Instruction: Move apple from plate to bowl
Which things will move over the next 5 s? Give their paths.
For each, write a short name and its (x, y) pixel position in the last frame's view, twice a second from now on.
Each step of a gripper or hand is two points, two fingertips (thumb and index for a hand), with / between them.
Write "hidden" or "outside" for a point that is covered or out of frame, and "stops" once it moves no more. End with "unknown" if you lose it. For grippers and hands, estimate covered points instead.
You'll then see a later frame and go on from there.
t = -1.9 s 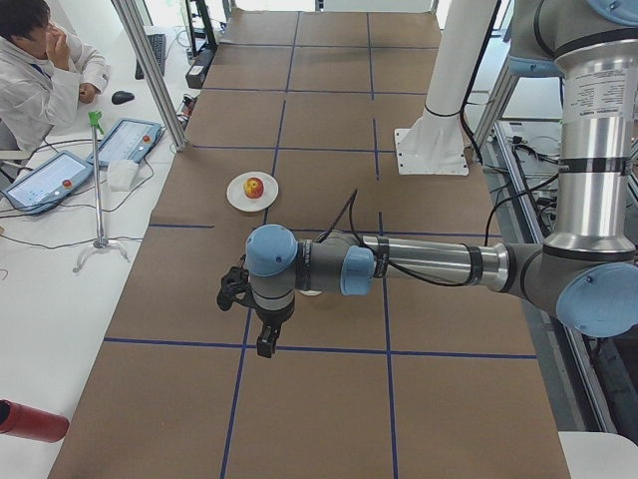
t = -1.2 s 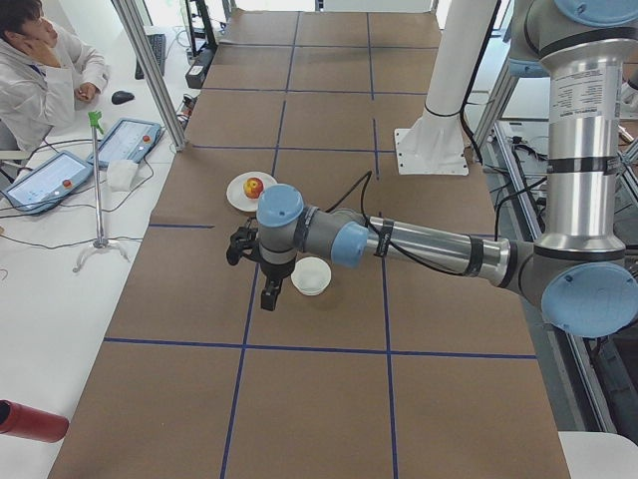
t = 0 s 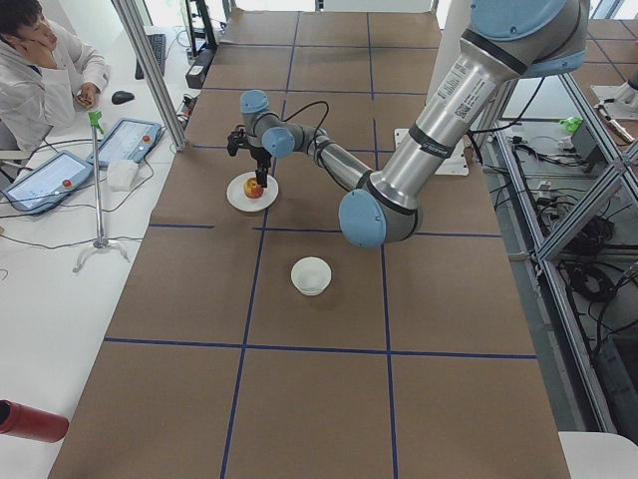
red-yellow apple: (253, 188) (253, 188) (253, 188) (253, 188) (258, 193) (269, 204) (281, 216) (294, 243) (307, 269) (309, 271) (310, 273)
robot's left gripper: (264, 187)/(268, 168) (251, 192)/(256, 174) (249, 196)/(254, 178) (252, 200)/(257, 184) (249, 198)/(253, 185) (242, 194)/(247, 180) (276, 228)/(282, 212) (308, 275)/(314, 257) (303, 282)/(309, 264) stops

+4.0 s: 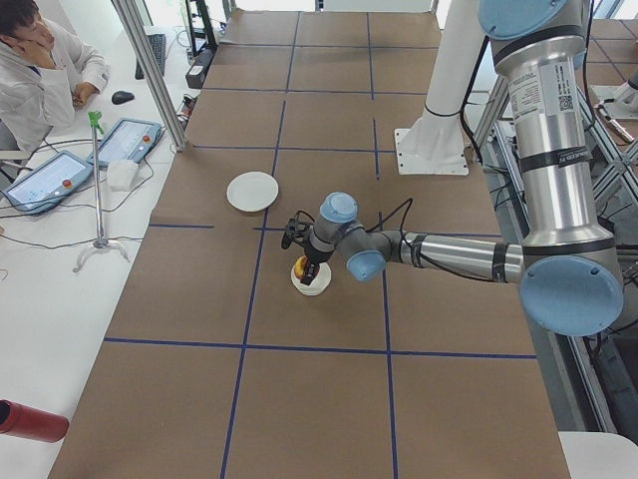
human hand on the left: (20, 46)/(5, 36) (20, 46)/(5, 36) (20, 47)/(4, 37) (20, 47)/(4, 37) (20, 47)/(4, 37) (20, 47)/(4, 37) (20, 47)/(4, 37) (21, 48)/(7, 39) (28, 41)/(20, 32) (54, 47)/(55, 43) (81, 66)/(88, 70)
robot's left gripper: (303, 282)/(309, 264) (302, 284)/(308, 266) (305, 285)/(311, 268) (309, 285)/(315, 267) (310, 285)/(316, 266) (316, 277)/(323, 255) (297, 266)/(309, 244) (285, 300)/(297, 272) (281, 321)/(292, 287) (277, 354)/(284, 316) (273, 377)/(281, 335)

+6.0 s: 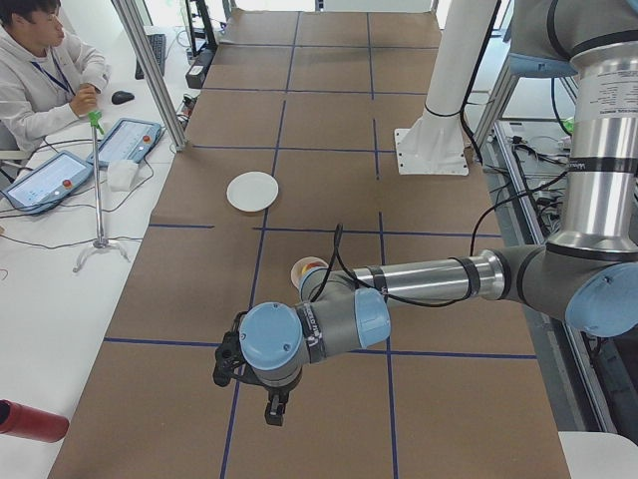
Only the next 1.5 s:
human hand on the left: (89, 89)/(96, 93) (81, 78)/(89, 82) (74, 67)/(83, 72) (69, 59)/(78, 64)

